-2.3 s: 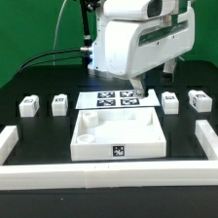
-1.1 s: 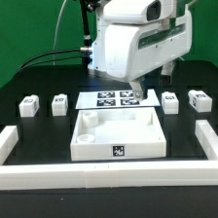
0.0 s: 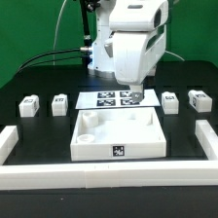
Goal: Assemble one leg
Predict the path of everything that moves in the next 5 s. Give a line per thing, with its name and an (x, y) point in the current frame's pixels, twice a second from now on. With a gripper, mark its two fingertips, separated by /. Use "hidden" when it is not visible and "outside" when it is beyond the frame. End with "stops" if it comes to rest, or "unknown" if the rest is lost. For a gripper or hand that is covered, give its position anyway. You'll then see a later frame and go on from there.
white square tabletop: (118, 134) (118, 134) (118, 134) (118, 134) (118, 134) (116, 133) (117, 133) (128, 136) (139, 138) (151, 140) (157, 142)
gripper: (139, 99)/(148, 86) (131, 100)/(133, 86) (123, 103)/(124, 88) (118, 115)/(120, 99) (119, 119)/(120, 102) (119, 112)/(119, 109) (119, 111)/(119, 110) (121, 112)/(121, 110) (139, 115)/(139, 113) (155, 118)/(155, 116) (157, 119)/(156, 117)

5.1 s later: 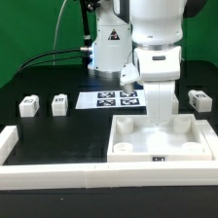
gripper: (157, 121)/(156, 115) (158, 127)/(155, 110) (156, 119)/(155, 103) (150, 102)/(153, 89) (144, 102)/(158, 90) (140, 97)/(169, 91) (168, 92)/(197, 88) (186, 88)/(215, 84) (182, 86)/(210, 83) (183, 84)/(211, 81) (188, 92)/(216, 88)

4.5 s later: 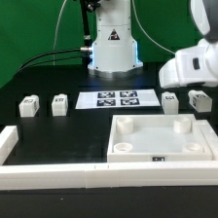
white table leg with tags: (200, 101) (200, 101) (200, 101) (200, 101) (200, 101) (197, 90) (194, 75) (198, 78) (193, 82) (181, 83) (172, 84)
gripper: (183, 84)/(211, 81) (188, 92)/(216, 88) (190, 100)/(216, 97) (190, 102)/(216, 99) (197, 101)/(209, 100) (197, 96)/(209, 94) (191, 73)/(204, 72) (195, 78)/(208, 77) (196, 77)/(210, 75) (190, 65)/(204, 63) (166, 77)/(181, 74)

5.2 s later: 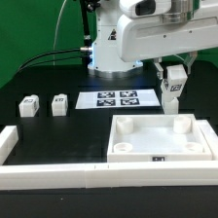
white table leg with tags: (174, 83) (181, 89) (191, 94) (195, 98) (199, 101) (199, 110) (199, 118) (199, 119) (200, 122) (198, 126) (196, 127)
gripper: (166, 77)/(181, 74) (167, 83)/(182, 81) (180, 85)/(196, 83) (185, 87)/(202, 84) (185, 89)/(202, 86) (191, 100)/(208, 97) (189, 107)/(206, 103) (189, 108)/(206, 104) (191, 110)/(209, 107) (188, 116)/(205, 112) (186, 116)/(203, 113)

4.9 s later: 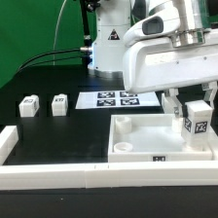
gripper: (187, 116)/(204, 113) (183, 118)/(200, 115) (178, 119)/(212, 113) (180, 115)/(216, 108) (183, 110)/outside (177, 113)/(216, 102) (178, 113)/(216, 102) (176, 120)/(214, 110) (186, 118)/(205, 112) (187, 117)/(205, 113) (189, 115)/(209, 115)

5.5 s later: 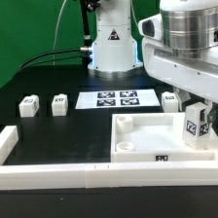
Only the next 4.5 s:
gripper: (191, 113)/(206, 118) (189, 112)/(208, 120) (180, 114)/outside (183, 120)/outside (183, 124)/(216, 113) (190, 121)/(207, 116) (188, 120)/(207, 117) (187, 118)/(206, 120) (189, 117)/(203, 123) (184, 115)/(210, 126)

